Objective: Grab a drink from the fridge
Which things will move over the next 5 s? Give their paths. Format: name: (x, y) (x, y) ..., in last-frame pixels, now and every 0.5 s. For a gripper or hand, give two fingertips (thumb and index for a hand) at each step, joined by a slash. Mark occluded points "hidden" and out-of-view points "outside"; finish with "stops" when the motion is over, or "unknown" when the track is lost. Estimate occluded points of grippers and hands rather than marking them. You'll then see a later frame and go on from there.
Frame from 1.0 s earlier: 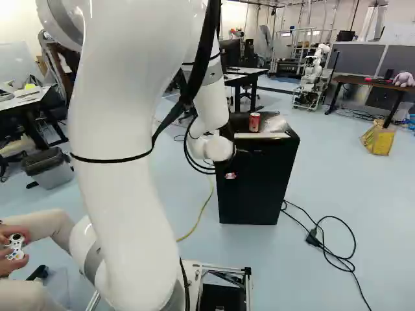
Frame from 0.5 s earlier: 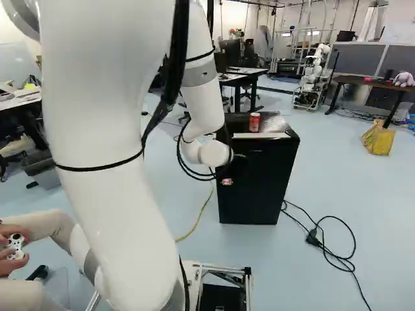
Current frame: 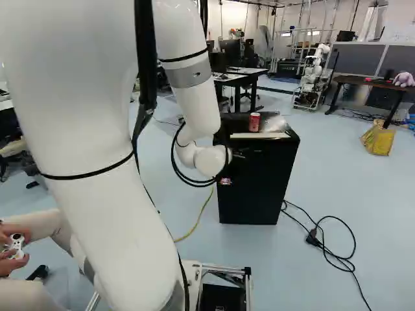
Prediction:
robot gripper: (226, 148)/(249, 154) (234, 133)/(256, 139) (241, 126)/(263, 130) (244, 126)/(266, 130) (247, 125)/(270, 128) (248, 126)/(270, 129) (250, 126)/(262, 128) (251, 124)/(263, 125) (251, 121)/(263, 122) (249, 120)/(261, 122) (243, 119)/(255, 121)

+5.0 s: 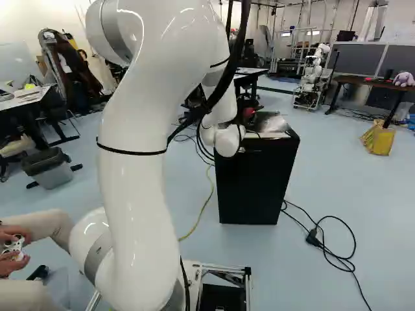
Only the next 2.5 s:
red soda can: (248, 117) (235, 116) (218, 120) (204, 129) (195, 138) (191, 143)
robot gripper: (243, 119)/(255, 121) (230, 119)/(243, 121) (213, 122)/(225, 126) (198, 132)/(212, 135) (190, 141)/(204, 144) (186, 146)/(200, 150)
human hand on the left: (18, 239)/(30, 240) (17, 238)/(29, 240) (6, 243)/(16, 247) (1, 247)/(8, 253) outside outside
human hand on the right: (18, 253)/(30, 257) (16, 255)/(26, 257) (2, 262)/(13, 265) (0, 264)/(5, 268) outside outside

